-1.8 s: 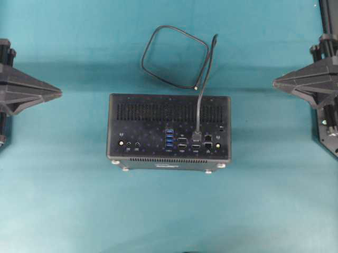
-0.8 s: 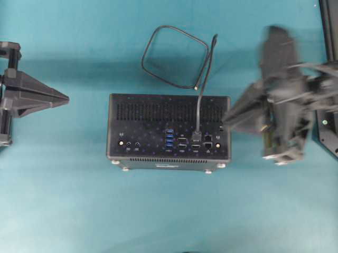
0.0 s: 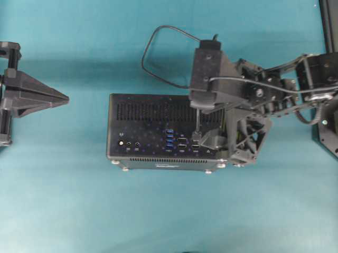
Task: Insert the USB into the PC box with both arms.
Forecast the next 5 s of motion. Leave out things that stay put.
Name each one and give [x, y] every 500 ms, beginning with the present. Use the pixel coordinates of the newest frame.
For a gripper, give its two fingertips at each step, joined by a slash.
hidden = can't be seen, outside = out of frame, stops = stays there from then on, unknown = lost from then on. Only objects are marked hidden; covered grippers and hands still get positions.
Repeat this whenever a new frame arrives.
black USB cable: [186, 77] [186, 77] [186, 77] [186, 77] [185, 74] [181, 71] [177, 72] [176, 73] stops
robot's left gripper: [68, 100]/[68, 102] [66, 99]/[66, 102] [66, 100]/[66, 102] [66, 100]/[66, 102] [66, 100]/[66, 102] [66, 100]/[66, 102] [66, 100]/[66, 102] [66, 100]/[65, 102] [64, 99]/[64, 102] [61, 99]/[61, 101] [61, 99]/[61, 101]
robot's right gripper: [202, 147]/[207, 111] [198, 149]/[202, 113] [197, 145]/[200, 120] [198, 139]/[199, 127] [194, 134]/[195, 129] [180, 125]/[180, 120] [169, 126]/[169, 121] [174, 126]/[174, 121] [171, 130]/[171, 124] [172, 134]/[172, 129] [172, 135]/[172, 130]

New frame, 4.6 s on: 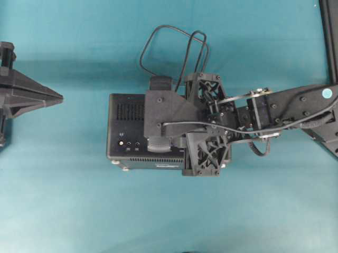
robot's right gripper: [172, 134]/[172, 129] [172, 134]/[172, 129] [170, 132]/[170, 127] [170, 136]/[170, 130] [170, 145]/[170, 122] [171, 141]/[172, 117] [168, 135]/[169, 110] [162, 133]/[164, 108] [164, 131]/[166, 109] [165, 129]/[165, 124] [167, 128]/[168, 123]

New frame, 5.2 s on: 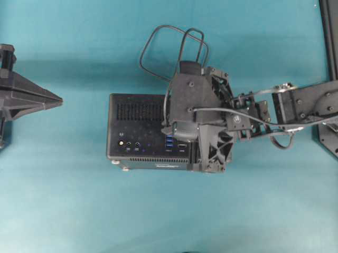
robot's right gripper: [168, 130]/[169, 125] [168, 131]/[168, 126] [170, 134]/[170, 129] [171, 130]/[172, 125] [171, 130]/[171, 125] [171, 130]/[171, 125] [172, 128]/[172, 124] [173, 133]/[174, 128] [170, 134]/[172, 117] [171, 135]/[174, 106] [167, 134]/[169, 109]

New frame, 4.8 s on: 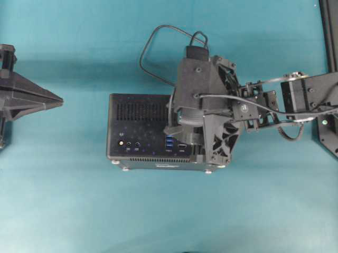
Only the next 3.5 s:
robot's left gripper: [61, 102]/[61, 104] [61, 102]/[61, 104] [61, 102]/[61, 104] [61, 102]/[61, 104] [61, 102]/[61, 104] [54, 97]/[54, 99] stops
robot's right gripper: [170, 132]/[173, 103] [165, 128]/[166, 118] [167, 132]/[167, 127] [167, 127]/[168, 123] [168, 133]/[169, 118] [172, 138]/[174, 106] [201, 133]/[202, 100] [231, 126]/[231, 94]

